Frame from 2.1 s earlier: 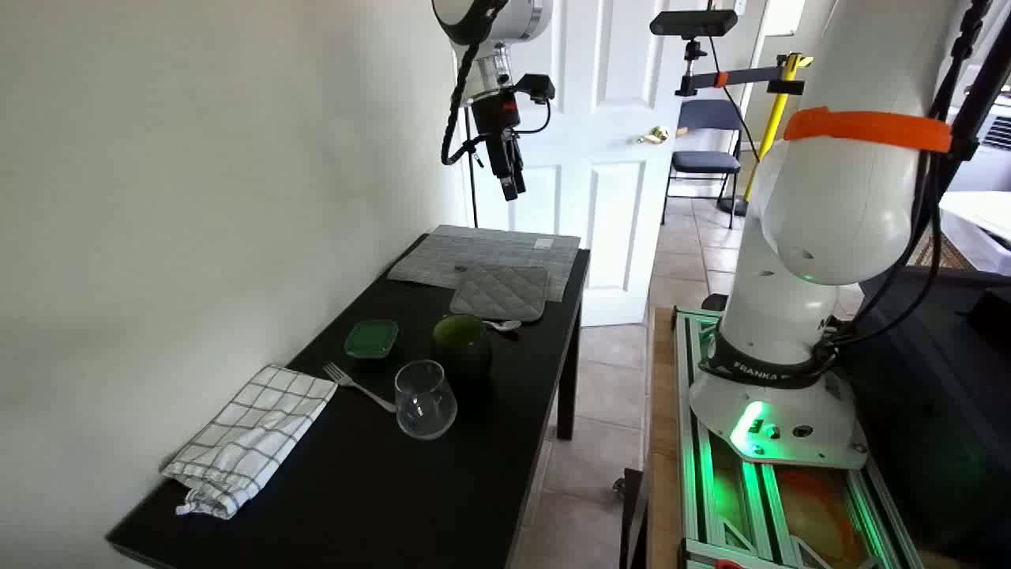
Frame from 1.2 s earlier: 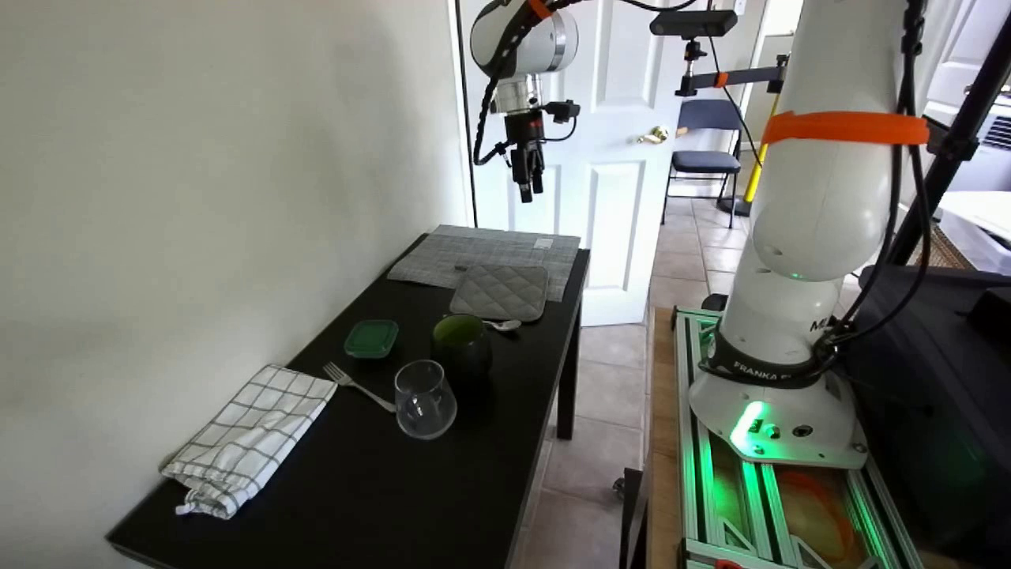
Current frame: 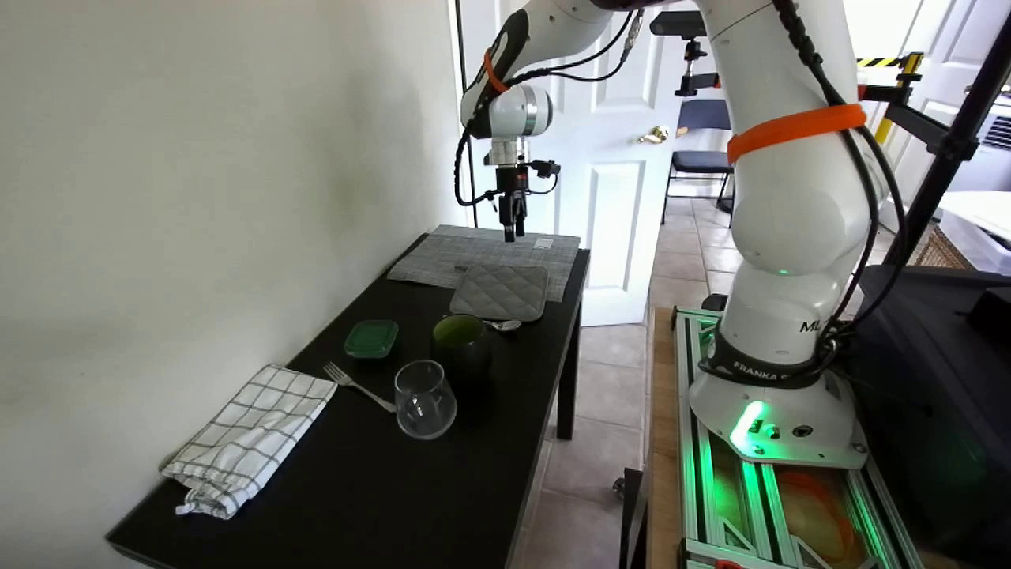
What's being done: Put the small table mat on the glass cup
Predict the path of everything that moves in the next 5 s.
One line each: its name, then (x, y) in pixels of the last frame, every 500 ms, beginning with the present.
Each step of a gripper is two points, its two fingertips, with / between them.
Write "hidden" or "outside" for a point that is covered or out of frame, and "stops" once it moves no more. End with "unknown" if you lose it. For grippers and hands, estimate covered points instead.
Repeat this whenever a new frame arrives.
gripper: (521, 236)/(512, 242) (512, 247)/(502, 253) (511, 262)/(502, 268) (509, 267)/(505, 269) (506, 261)/(506, 261) (504, 259)/(499, 263) (502, 265)/(491, 271) (500, 271)/(492, 277) (504, 272)/(501, 274) (505, 270)/(504, 271) (498, 264)/(497, 265)

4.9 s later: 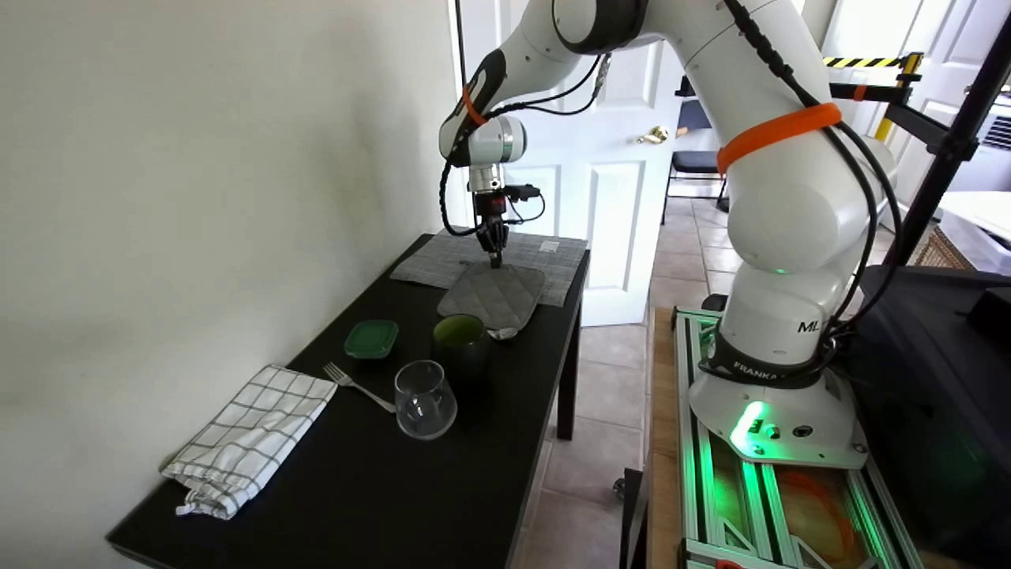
small gray quilted mat: (493, 296) (487, 282) (487, 264) (476, 248) (464, 232) (439, 245) (434, 281) (432, 307) (421, 328) (415, 341) (414, 350)
gripper: (500, 266)/(498, 267) (490, 242)/(489, 243) (489, 221)/(487, 221) (484, 200)/(482, 199) (473, 187)/(471, 185) (448, 197)/(446, 195) (449, 234)/(447, 231) (447, 258)/(445, 255) (438, 280)/(436, 278) (436, 296)/(433, 294) (438, 307)/(435, 305)

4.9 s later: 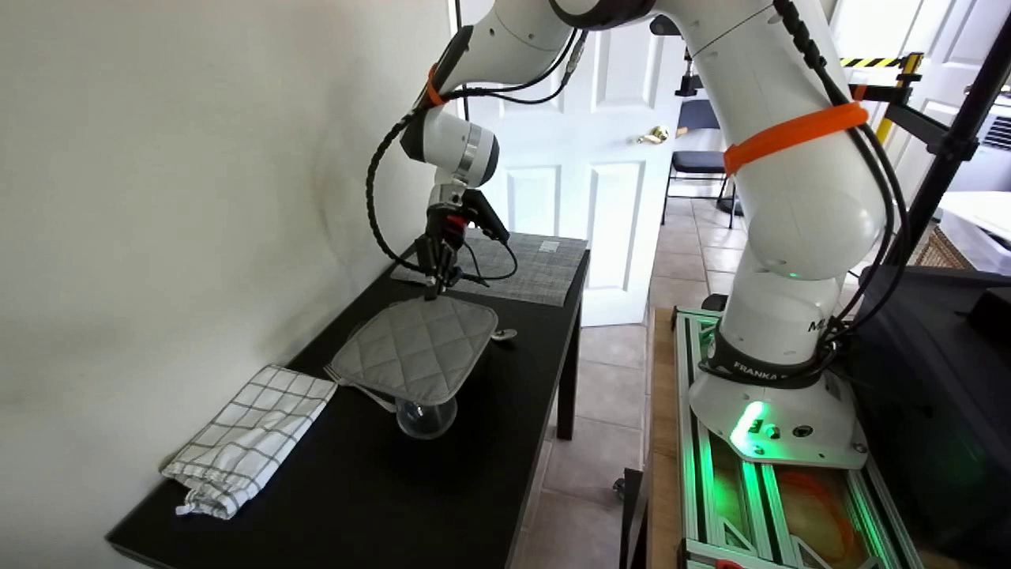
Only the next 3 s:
gripper: (437, 303)/(434, 301) (442, 314)/(435, 309) (451, 305)/(431, 290) (456, 289)/(438, 281) (449, 273)/(436, 272) (432, 261)/(423, 266) (422, 254)/(415, 269)

